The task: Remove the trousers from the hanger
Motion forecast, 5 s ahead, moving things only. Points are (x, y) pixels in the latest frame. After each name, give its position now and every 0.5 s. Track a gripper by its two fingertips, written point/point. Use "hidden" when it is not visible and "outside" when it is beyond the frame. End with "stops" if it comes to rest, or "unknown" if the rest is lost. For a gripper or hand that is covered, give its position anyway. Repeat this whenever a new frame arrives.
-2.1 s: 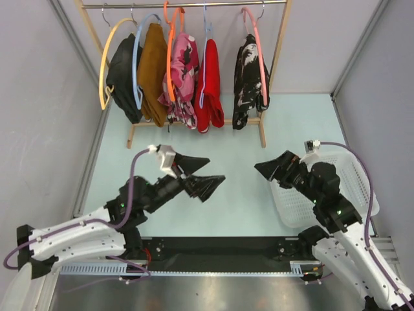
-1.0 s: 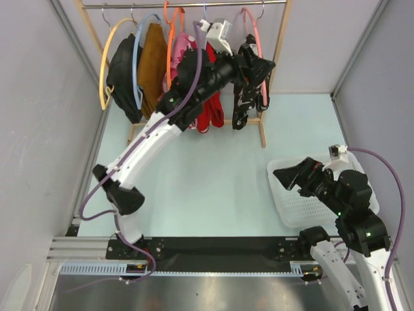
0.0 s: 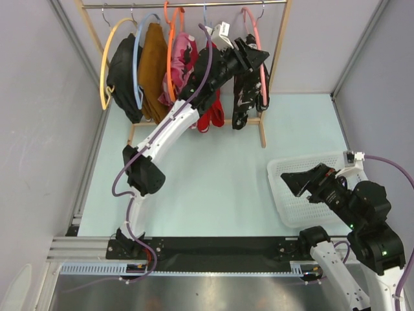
black and white patterned trousers: (250, 82) (246, 75) (243, 76) (247, 88) (228, 115) (209, 142) (204, 152) (204, 150) (208, 145) (211, 142) (231, 122)
pink plastic hanger: (256, 51) (259, 49) (258, 50) (259, 62) (238, 85) (217, 108) (206, 115) (206, 116) (206, 119) (209, 121) (211, 121)
robot's left gripper: (259, 56)/(267, 54) (265, 55)/(265, 55) (265, 55)/(265, 55) (263, 70)/(263, 70) (241, 91)/(241, 91) (223, 105)/(223, 105) (214, 106)/(214, 106) (214, 108)/(214, 108) (213, 112)/(213, 112) (216, 116)/(216, 116) (216, 116)/(216, 116)
robot's right gripper: (283, 173)/(298, 177) (285, 173)/(300, 176) (284, 171)/(299, 175) (282, 171)/(298, 174) (266, 165)/(285, 164) (208, 178)/(232, 162) (207, 155)/(223, 146) (205, 147)/(224, 138) (217, 132)/(218, 131) (226, 120)/(227, 120) (253, 97)/(254, 97)

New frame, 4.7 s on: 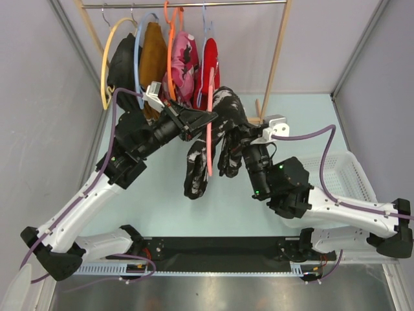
black and white patterned trousers: (215, 136) (240, 114) (251, 124) (263, 138) (315, 102) (320, 146) (302, 175) (293, 179) (287, 179) (284, 180) (283, 180)
pink plastic hanger: (210, 120) (211, 122) (212, 124) (212, 124) (205, 119) (204, 112) (204, 113) (204, 116) (204, 117) stops
robot's left gripper: (215, 114)/(215, 114) (216, 119)/(216, 119) (220, 124)/(220, 124) (219, 125)/(219, 125) (212, 126)/(212, 126) (215, 123)/(215, 123) (213, 125)/(213, 125) (214, 129)/(214, 129) (214, 131)/(214, 131) stops
robot's right gripper: (234, 115)/(235, 115) (267, 87)/(269, 87) (308, 82)/(309, 82) (292, 82)/(293, 82) outside outside (342, 149)/(343, 150) (332, 150)/(333, 150) (312, 160)/(314, 161) (300, 152)/(325, 165) (278, 141)/(307, 147)

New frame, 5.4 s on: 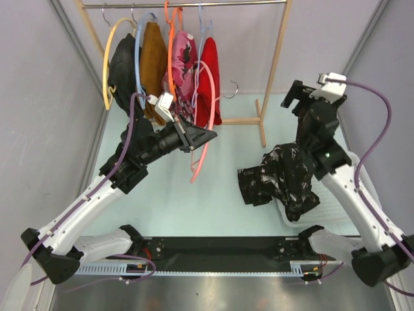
black and white patterned trousers: (283, 180) (283, 180) (283, 180) (284, 180) (285, 180) (278, 176) (312, 179) (312, 181) (311, 185) stops
pink plastic hanger: (206, 119) (195, 116) (185, 118) (185, 118) (185, 119) (187, 119) (189, 119) (193, 118) (201, 115) (207, 113) (202, 111)
white plastic basket: (326, 190) (326, 190) (326, 190) (326, 190) (326, 190) (313, 187) stops
red trousers: (207, 87) (206, 90) (202, 96) (202, 96) (202, 95) (202, 92) (203, 91) (203, 90) (205, 87) stops
thin blue wire hanger: (200, 56) (196, 56) (190, 55) (190, 55) (191, 55) (192, 55) (193, 55) (194, 56) (197, 56) stops
robot's left gripper: (215, 133)/(215, 133) (205, 131)/(205, 131) (194, 132)/(194, 132) (193, 133)/(193, 133) (194, 133)/(194, 133) (195, 134)/(195, 134) (199, 134)/(199, 134) (202, 134)/(202, 134) (211, 132)/(211, 132) (218, 121)/(218, 121) (211, 118)/(211, 118)
robot's right gripper: (292, 88)/(319, 96) (241, 135)/(263, 130) (238, 175)/(254, 164) (254, 181)/(268, 170) (270, 176)/(270, 176) (271, 161)/(272, 161) (323, 163)/(323, 163) (320, 176)/(321, 176) (302, 178)/(326, 189) (244, 166)/(266, 162) (198, 158)/(211, 152)

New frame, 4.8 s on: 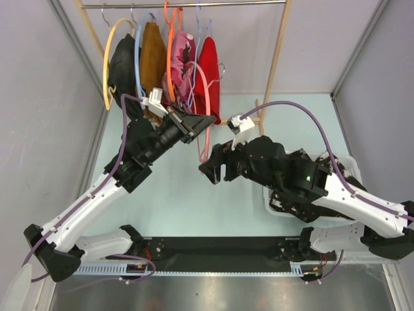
pink plastic hanger: (202, 110) (201, 115) (206, 115) (231, 111) (238, 110) (262, 87) (257, 81) (251, 74) (253, 64) (265, 51) (263, 52)
robot's left gripper: (214, 118)/(214, 118) (211, 117)/(211, 117) (211, 126)/(213, 121) (204, 127)/(210, 127) (181, 121)/(193, 123) (181, 122)/(194, 125) (181, 122)/(193, 125) (184, 124)/(197, 127) stops
robot's right gripper: (200, 166)/(217, 158) (193, 156)/(199, 153) (203, 157)/(207, 156) (247, 158)/(249, 157) (254, 152)/(256, 151) (272, 133)/(275, 133) (264, 106)/(267, 106) (257, 84)/(259, 85) (271, 84)/(273, 85) (277, 71)/(280, 71) (272, 71)/(275, 71)

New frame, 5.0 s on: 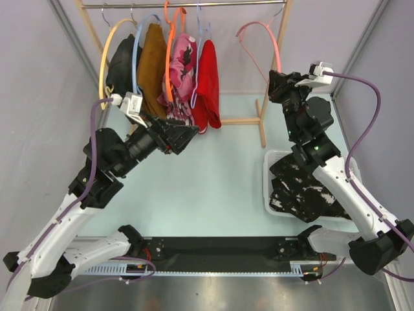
pink plastic hanger: (264, 52) (258, 52) (247, 55) (252, 51) (249, 51) (249, 47) (248, 49) (245, 51) (246, 52) (251, 53) (250, 57)
red trousers: (206, 89) (208, 87) (208, 88) (207, 88) (208, 87) (207, 89) (205, 93) (204, 96) (208, 88) (213, 84) (216, 84)
thin blue wire hanger: (199, 57) (200, 56) (200, 56) (200, 56) (200, 56) (201, 56) (199, 56) (197, 56) (199, 53) (203, 50) (204, 50)
robot's left gripper: (185, 122)/(198, 126) (195, 90)/(210, 93) (190, 73)/(208, 77) (187, 56)/(206, 58) (198, 61)/(210, 61) (206, 61)/(206, 61) (204, 59)/(204, 59) (199, 59)/(199, 59) (200, 53)/(200, 53) stops
robot's right gripper: (273, 70)/(275, 71) (264, 76)/(270, 77) (268, 104)/(285, 107) (268, 151)/(290, 157) (263, 170)/(281, 172) (259, 175)/(275, 176) (256, 175)/(272, 176) (255, 172)/(271, 173) (255, 169)/(272, 170) (252, 167)/(271, 168) (250, 167)/(269, 167)

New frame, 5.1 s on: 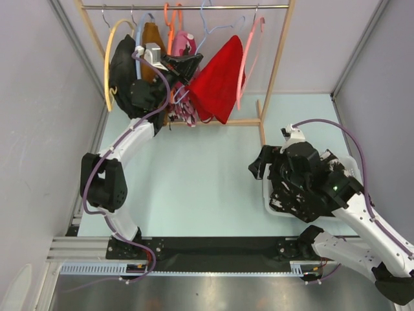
pink plastic hanger: (250, 58) (251, 59) (258, 55) (257, 52) (255, 52) (244, 59) (246, 52) (248, 51) (249, 54) (247, 56) (259, 54)
red trousers: (216, 84) (206, 95) (214, 87) (212, 87) (211, 82) (213, 86) (212, 83) (214, 78) (204, 87) (188, 121) (186, 149)
thin blue wire hanger: (204, 50) (203, 57) (213, 56) (211, 56) (207, 54) (204, 56) (203, 53) (201, 50) (186, 55) (175, 76) (176, 98)
robot's left gripper: (202, 54)/(202, 54) (196, 50)/(206, 53) (204, 30)/(219, 31) (210, 53)/(221, 51) (217, 49)/(217, 49) (213, 47)/(213, 47) (212, 44)/(212, 44) (213, 37)/(213, 37) (198, 38)/(198, 38) (187, 65)/(187, 65) (184, 90)/(184, 90)
robot's right gripper: (250, 166)/(270, 166) (248, 161)/(267, 162) (251, 163)/(268, 163) (252, 164)/(270, 164) (252, 165)/(270, 166) (248, 166)/(267, 166) (249, 165)/(268, 165) (248, 164)/(267, 163) (246, 164)/(265, 162) (219, 181)/(240, 170) (187, 175)/(205, 161)

